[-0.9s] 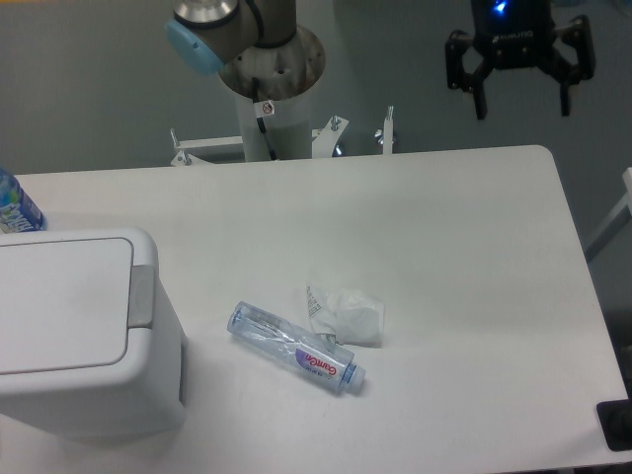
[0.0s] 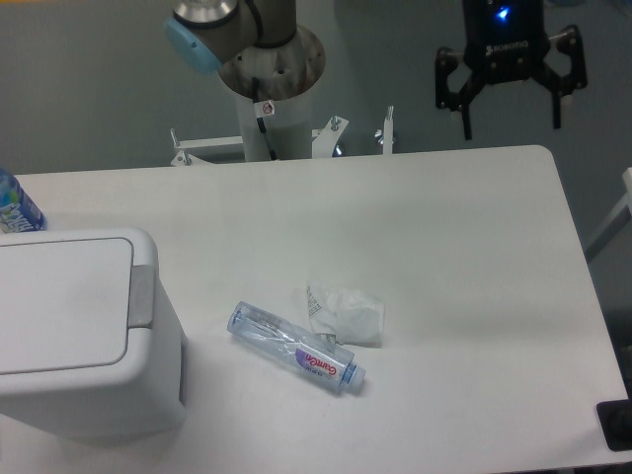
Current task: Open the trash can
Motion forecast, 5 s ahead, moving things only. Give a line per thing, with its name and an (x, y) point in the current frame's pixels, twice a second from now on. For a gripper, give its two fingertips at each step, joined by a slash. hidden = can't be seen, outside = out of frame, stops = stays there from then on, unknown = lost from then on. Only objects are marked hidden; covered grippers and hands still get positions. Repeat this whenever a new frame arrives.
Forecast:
gripper: (556, 125)/(474, 136) (528, 143)/(445, 157) (464, 179)/(382, 192) (338, 244)/(258, 256) (247, 276)/(167, 286) (221, 286)/(142, 294) (222, 290)/(144, 299) (224, 295)/(147, 304) stops

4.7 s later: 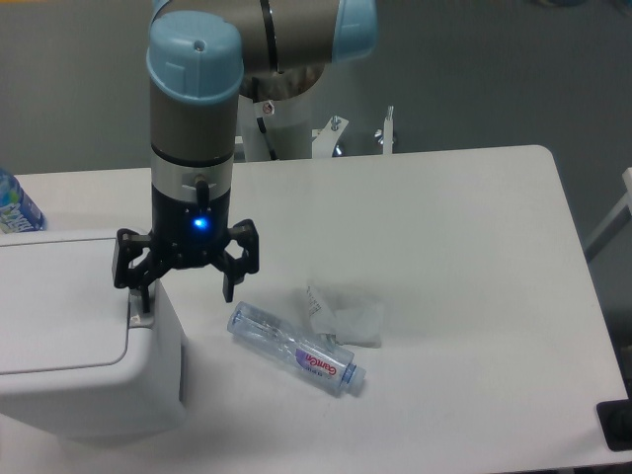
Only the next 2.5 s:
gripper: (225, 297)/(148, 307) (225, 299)/(148, 308) (225, 299)/(148, 308) (224, 299)/(142, 306) (278, 278)/(195, 283) (347, 235)/(273, 232)

